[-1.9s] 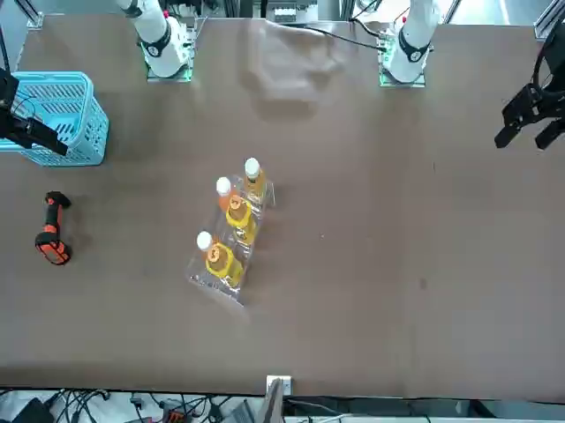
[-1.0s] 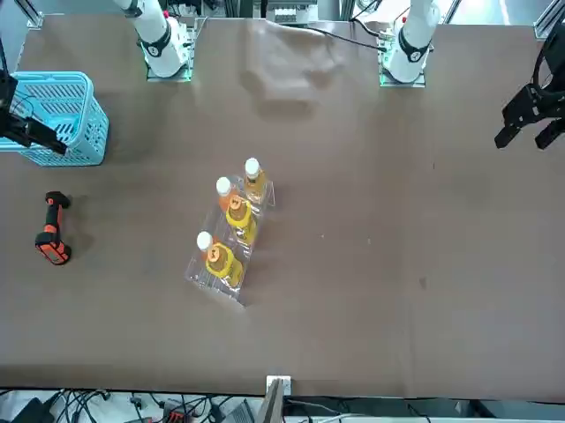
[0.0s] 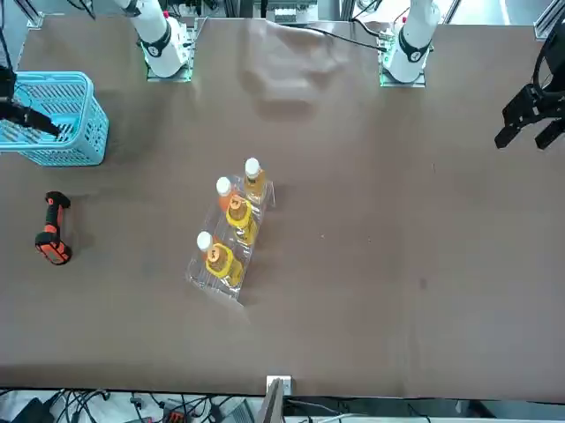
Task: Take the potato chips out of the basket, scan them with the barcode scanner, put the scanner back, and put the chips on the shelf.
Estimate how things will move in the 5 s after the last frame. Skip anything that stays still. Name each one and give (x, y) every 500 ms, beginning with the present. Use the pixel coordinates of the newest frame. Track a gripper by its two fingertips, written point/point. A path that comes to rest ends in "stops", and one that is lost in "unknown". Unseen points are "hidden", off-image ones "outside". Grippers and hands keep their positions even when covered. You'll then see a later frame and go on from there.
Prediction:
left gripper: (58, 133)/(56, 134) (64, 115)/(54, 115) (55, 112)/(28, 109) (61, 120)/(34, 117) (67, 128)/(41, 126) (70, 129)/(45, 127) (72, 128)/(48, 127) (75, 128)/(51, 126) (76, 126)/(54, 125) (78, 125)/(57, 126) (78, 125)/(60, 127)

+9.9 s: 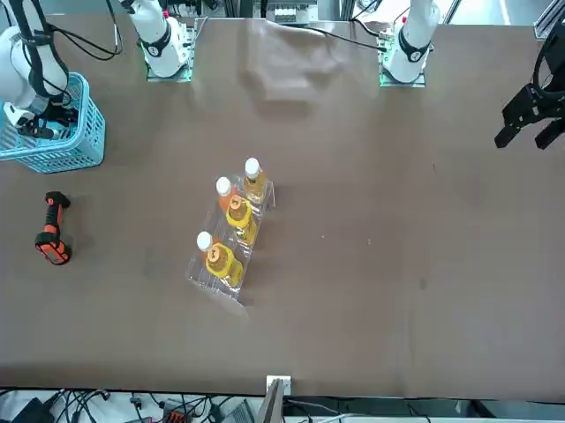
teal potato chip packet: (67, 130) (67, 130) (67, 130) (67, 130) (67, 130) (67, 130) (67, 130) (68, 130) (64, 131) (56, 128) (43, 126)
left gripper: (78, 122)/(65, 126) (78, 122)/(67, 126) (79, 123)/(68, 127) (79, 123)/(68, 127) (79, 123)/(69, 127) (78, 124)/(69, 127) (77, 125)/(68, 127) (77, 127)/(66, 129) (75, 129)/(61, 129) (70, 118)/(49, 117) (56, 115)/(35, 113)

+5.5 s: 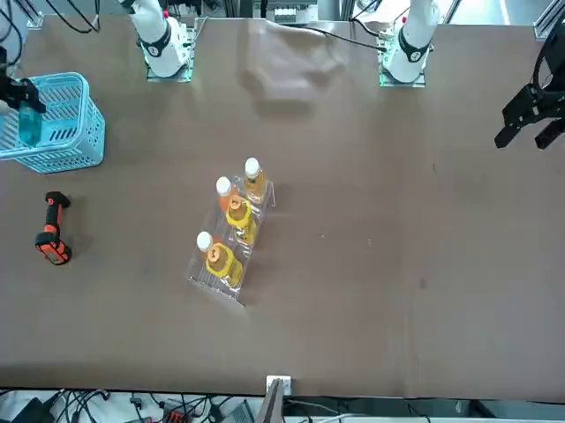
teal potato chip packet: (30, 123) (62, 148) (90, 170) (104, 182) (117, 186) (133, 190) (140, 193) (143, 195) stops
left gripper: (43, 111)/(20, 109) (74, 135)/(52, 135) (102, 156)/(81, 157) (116, 170)/(96, 170) (128, 175)/(109, 175) (144, 180)/(126, 180) (150, 182)/(133, 182) (152, 185)/(136, 185) (154, 185)/(137, 185) (156, 184)/(136, 184) (153, 186)/(130, 186)

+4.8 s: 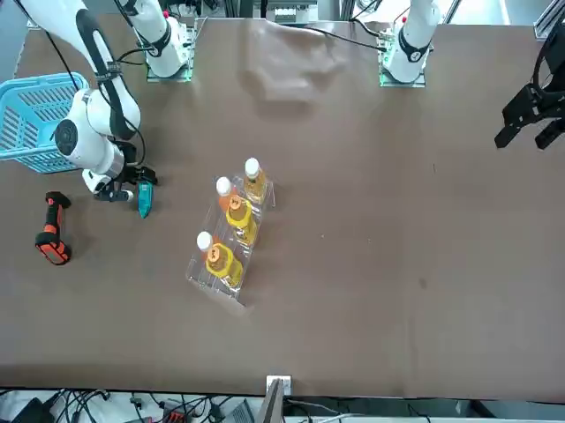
left gripper: (157, 184)/(135, 184) (148, 188)/(125, 189) (112, 194)/(87, 197) (76, 199)/(57, 206) (69, 207)/(37, 209) (71, 211)/(42, 215) (71, 213)/(44, 216) (74, 215)/(48, 218) (67, 217)/(49, 219) (63, 216)/(49, 218) (57, 218)/(42, 219)

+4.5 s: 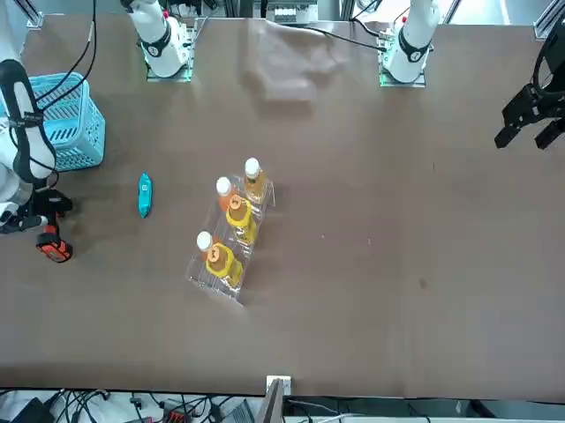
orange and black barcode scanner: (54, 227) (48, 230) (41, 232) (49, 228) (73, 217) (97, 194) (102, 180) (122, 167) (132, 161) (143, 154) (142, 156)
left gripper: (63, 216)/(49, 218) (57, 218)/(42, 219) (51, 219)/(35, 220) (58, 215)/(42, 216) (84, 202)/(67, 204) (108, 180)/(92, 182) (112, 166)/(96, 167) (132, 153)/(117, 155) (143, 148)/(129, 149) (154, 142)/(140, 143) (153, 144)/(140, 145)

